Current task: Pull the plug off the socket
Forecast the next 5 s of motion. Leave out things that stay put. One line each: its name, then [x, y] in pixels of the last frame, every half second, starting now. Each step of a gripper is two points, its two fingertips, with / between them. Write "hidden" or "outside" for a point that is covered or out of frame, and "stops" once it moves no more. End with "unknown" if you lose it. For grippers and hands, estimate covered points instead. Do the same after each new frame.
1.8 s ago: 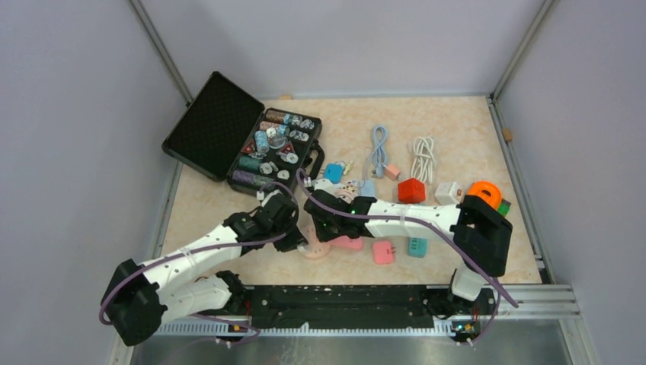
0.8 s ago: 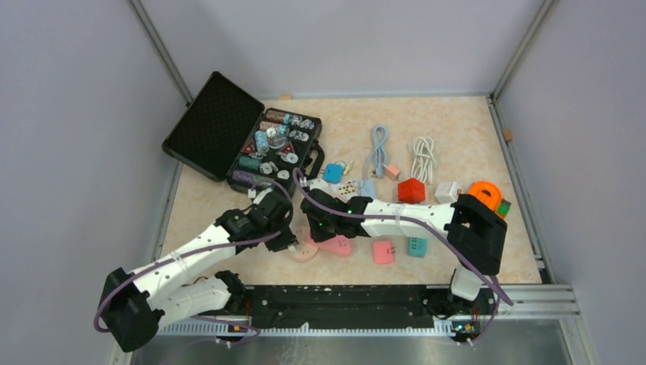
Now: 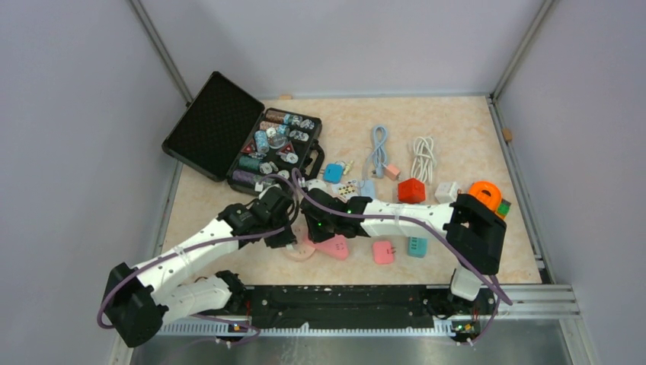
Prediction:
small white plug adapter: [289, 243] [296, 234] hidden hidden [249, 239] stops
robot's left gripper: [292, 242]/[295, 241] [297, 231]/[301, 230] [280, 226]/[284, 224] [255, 231]/[259, 229] [246, 238]/[257, 231] [247, 231]/[271, 218] [273, 227]/[296, 216] [275, 244]/[292, 238] [276, 250]/[291, 245] stops
robot's right gripper: [310, 238]/[310, 238] [305, 241]/[306, 241] [303, 241]/[305, 241] [311, 239]/[315, 238] [316, 221]/[320, 220] [325, 225]/[331, 223] [325, 229]/[347, 227] [321, 227]/[340, 229] [317, 234]/[335, 236] [320, 239]/[332, 240] [315, 237]/[325, 239]

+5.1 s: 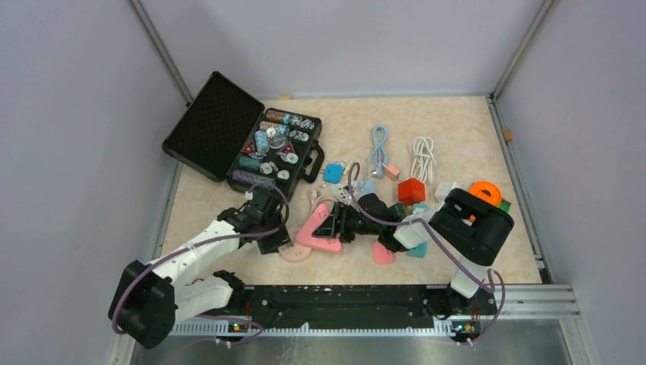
round pale pink socket: [295, 245] [296, 244] [297, 243] [298, 242] [298, 241] [300, 241] [291, 237] [283, 232] stops
pink triangular power strip: [319, 230] [317, 228] [319, 228] [326, 227] [332, 225] [338, 233] [329, 235] [324, 235] [334, 241] stops
robot's left gripper: [279, 249]/[291, 244] [280, 248]/[291, 242] [281, 245]/[291, 240] [283, 243]/[291, 238] [279, 241]/[292, 235] [276, 223]/[297, 214] [264, 221]/[291, 209] [262, 222]/[289, 210] [261, 218]/[289, 207] [253, 212]/[283, 202] [227, 192]/[258, 181]
robot's right gripper: [312, 234]/[320, 236] [312, 233]/[315, 234] [314, 231]/[317, 234] [310, 225]/[311, 228] [318, 225]/[321, 227] [337, 240]/[343, 241] [310, 236]/[315, 237] [318, 239]/[323, 240] [331, 240]/[348, 244] [352, 226]/[375, 228] [431, 177]/[462, 184]

